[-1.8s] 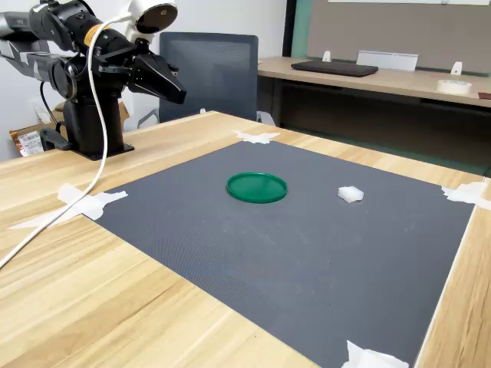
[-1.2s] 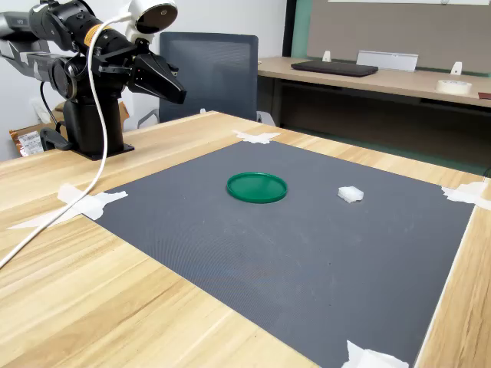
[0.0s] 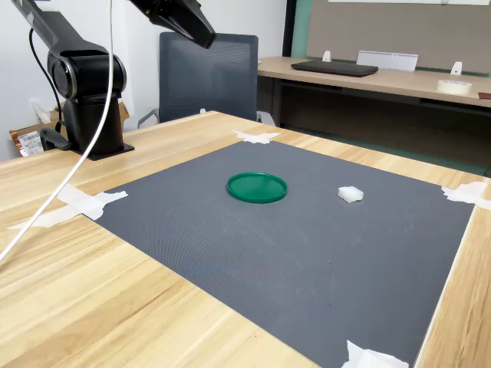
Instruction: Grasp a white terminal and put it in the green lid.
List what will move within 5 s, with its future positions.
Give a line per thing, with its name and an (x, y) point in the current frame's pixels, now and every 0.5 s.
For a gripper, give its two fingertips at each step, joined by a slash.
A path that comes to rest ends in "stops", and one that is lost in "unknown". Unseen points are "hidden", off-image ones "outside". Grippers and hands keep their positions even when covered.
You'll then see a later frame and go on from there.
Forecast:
black robot gripper: (213, 41)/(209, 44) (231, 48)/(229, 51) (250, 55)/(248, 58) (278, 65)/(278, 68) (311, 67)/(318, 70) (327, 78)/(347, 83) (331, 97)/(359, 105) (335, 118)/(365, 128) (339, 138)/(371, 151) (336, 162)/(366, 178) (335, 179)/(363, 197)

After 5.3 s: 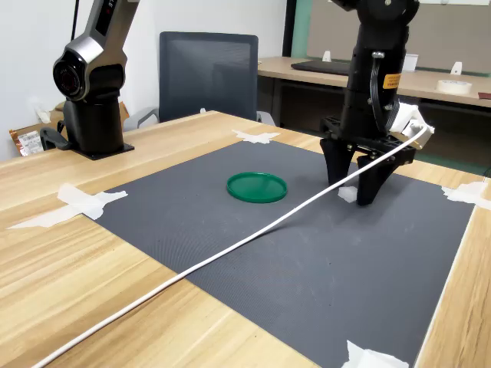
white terminal: (351, 194) (351, 195) (372, 162) (392, 52) (325, 36) (274, 99) (263, 131) (252, 163) (255, 174) (261, 186) (261, 186)
black robot gripper: (338, 186)/(364, 204) (341, 192)/(360, 204) (362, 163)/(383, 170) (383, 59)/(407, 54) (317, 44)/(337, 36) (270, 104)/(280, 103) (258, 133)/(268, 137) (246, 162)/(256, 170) (245, 165)/(258, 175) (259, 138)/(273, 146) (279, 98)/(292, 100)

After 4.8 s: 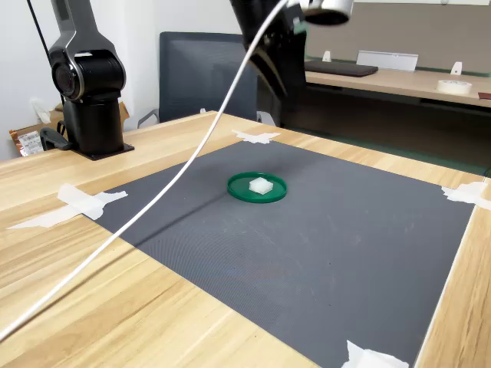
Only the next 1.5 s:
black robot gripper: (279, 98)/(292, 100) outside outside (177, 15)/(183, 21)

